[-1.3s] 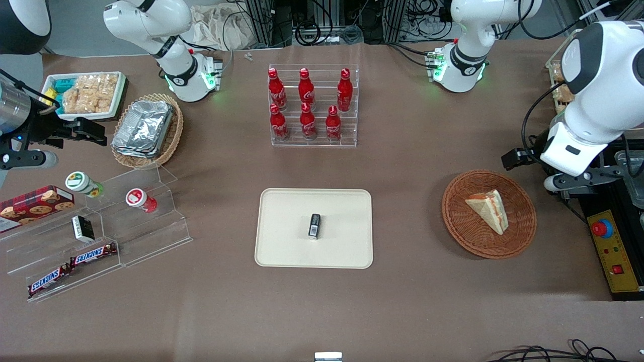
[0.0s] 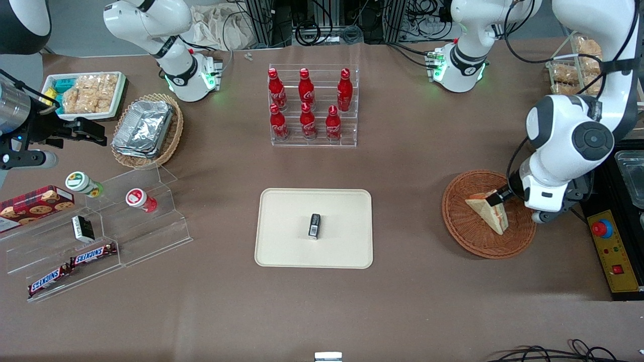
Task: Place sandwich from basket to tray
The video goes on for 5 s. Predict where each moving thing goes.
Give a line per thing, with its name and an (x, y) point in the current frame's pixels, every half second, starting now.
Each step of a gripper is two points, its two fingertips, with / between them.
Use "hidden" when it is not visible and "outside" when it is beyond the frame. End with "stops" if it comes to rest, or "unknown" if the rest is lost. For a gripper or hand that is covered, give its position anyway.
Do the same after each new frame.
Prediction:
triangular wrapped sandwich: (489, 210) (489, 210) (489, 210) (492, 215) (511, 204) (460, 205) (399, 208) hidden hidden hidden (355, 215)
right gripper: (518, 196)/(518, 212) (514, 201)/(514, 217) (504, 203)/(501, 220) (502, 208)/(496, 221) (521, 199)/(515, 212) (464, 203)/(465, 211) (397, 208)/(406, 211) (357, 213)/(371, 213) (348, 216)/(363, 216) (350, 216)/(368, 216) (383, 216)/(403, 216)

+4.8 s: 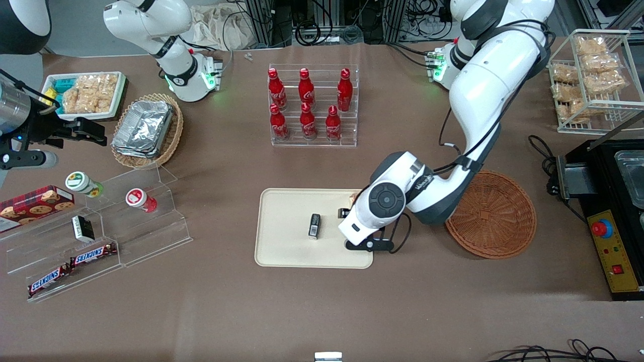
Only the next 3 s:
right gripper: (353, 215)/(373, 215) (426, 217)/(446, 217) (509, 183)/(526, 185) (583, 167)/(598, 169) (589, 166)/(604, 168) (580, 173)/(595, 176) (571, 180)/(587, 184)

